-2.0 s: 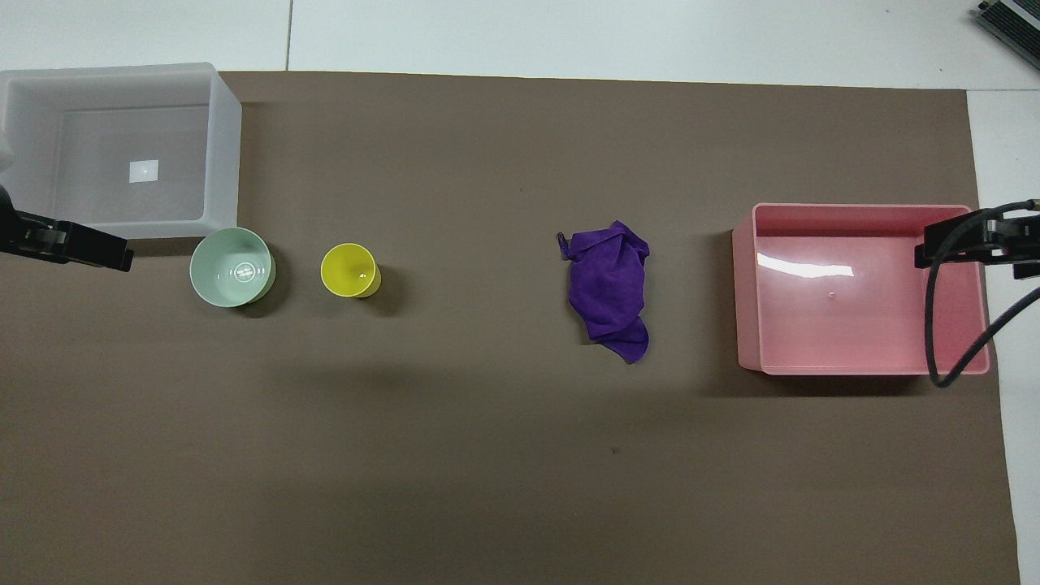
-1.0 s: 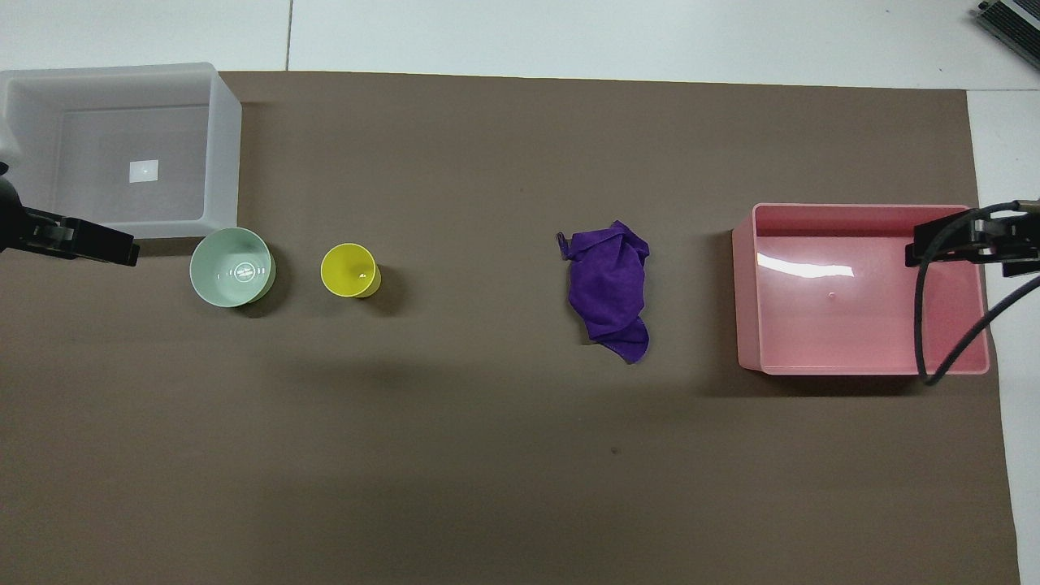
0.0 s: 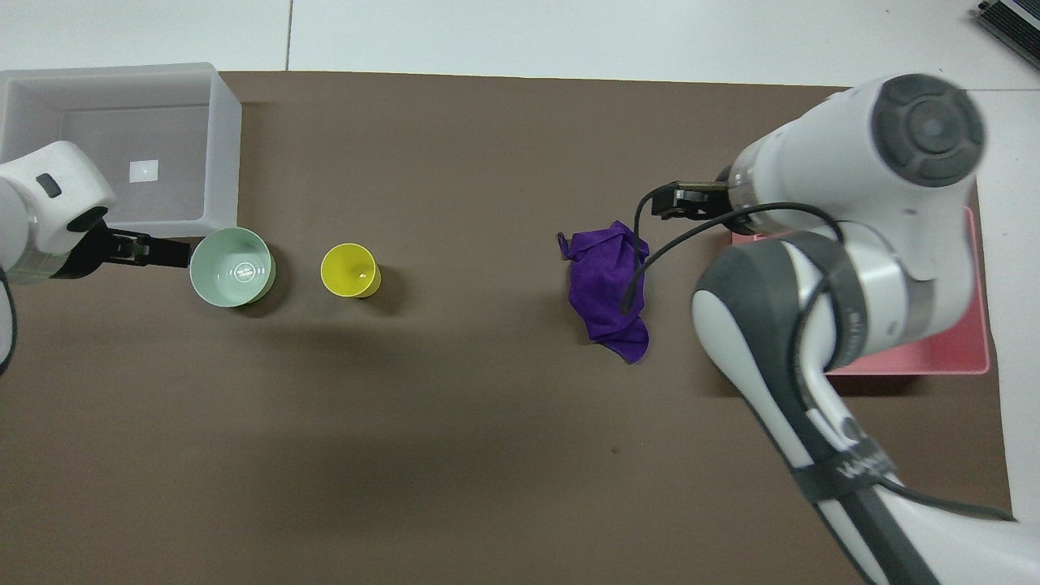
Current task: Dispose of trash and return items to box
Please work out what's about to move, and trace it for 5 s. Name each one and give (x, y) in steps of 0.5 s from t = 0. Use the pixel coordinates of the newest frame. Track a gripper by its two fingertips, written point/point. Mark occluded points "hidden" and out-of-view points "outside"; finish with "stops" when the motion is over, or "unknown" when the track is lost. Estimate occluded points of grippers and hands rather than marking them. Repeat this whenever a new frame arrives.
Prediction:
pale green bowl: (232, 268) (232, 268) (234, 267) (235, 252) (209, 217) (177, 184) (129, 140) (120, 134) (127, 144) stops
purple cloth: (608, 289) (608, 289) (609, 288) (623, 280) (665, 274) (724, 276) (814, 287) (834, 298) (825, 299) stops
robot's left gripper: (204, 259)/(137, 253) (225, 258)/(164, 253) (228, 261)/(192, 260) (201, 254)/(199, 254) (163, 209)/(161, 209) (104, 132)/(102, 132) (70, 113)/(69, 114) (84, 141)/(82, 141) (103, 144)/(75, 145) (123, 120)/(56, 114) (171, 191)/(103, 182)
robot's right gripper: (684, 237)/(624, 233) (648, 270)/(593, 270) (631, 275)/(605, 276) (626, 267)/(620, 267) (688, 259)/(682, 258) (860, 245)/(853, 244) (897, 266)/(891, 266) (854, 287)/(841, 286) (885, 268)/(823, 264) (855, 273)/(783, 266) (929, 262)/(841, 254)

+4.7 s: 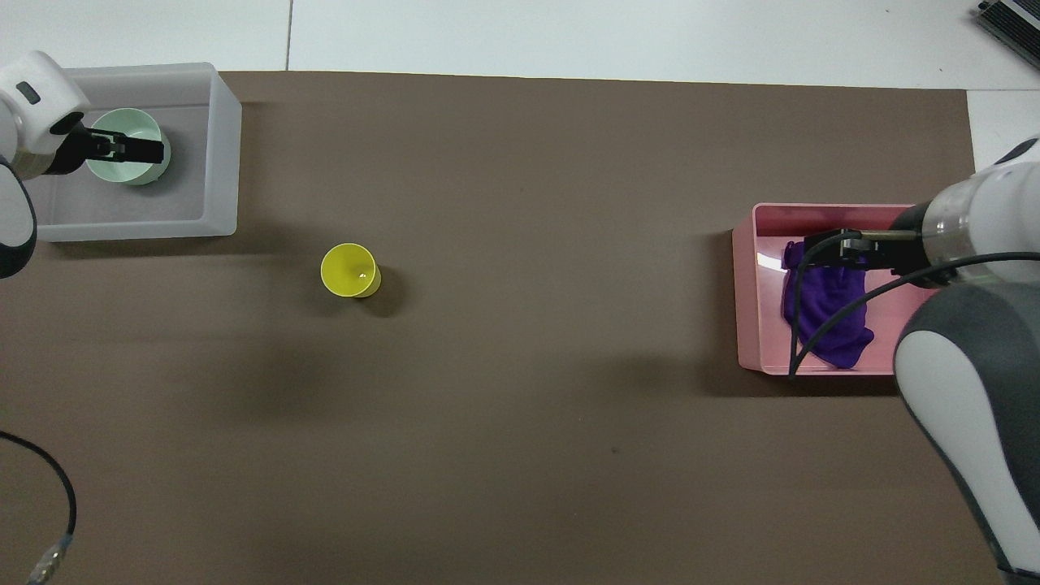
yellow cup: (351, 271) (351, 271) (351, 271) (351, 275) (336, 270) (290, 237) (195, 171) (109, 143) (82, 132) (96, 139) (111, 149)
robot's left gripper: (155, 148)/(87, 139) (213, 225)/(148, 217) (312, 255)/(249, 253) (351, 275)/(304, 274) (332, 279)/(330, 279) (274, 238)/(272, 238) (137, 166)/(134, 166) (59, 150)/(57, 150) (65, 137)/(62, 137) (83, 145)/(80, 146) (95, 153)/(79, 156)
robot's right gripper: (890, 266)/(810, 259) (965, 265)/(871, 256) (1005, 269)/(910, 259) (1008, 274)/(914, 269) (1006, 280)/(912, 275) (1005, 280)/(912, 275) (1005, 280)/(911, 275) (1003, 281)/(910, 276) stops

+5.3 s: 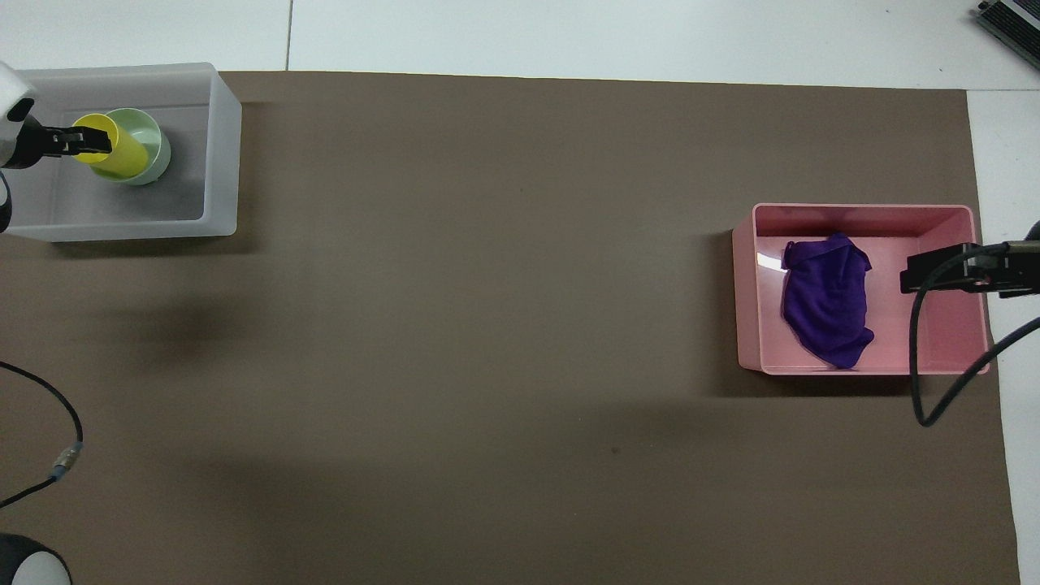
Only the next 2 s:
robot's left gripper: (102, 144)/(55, 147) (105, 137)/(35, 128) (107, 204)/(31, 186) (128, 224)/(46, 204) (113, 248)/(27, 232)

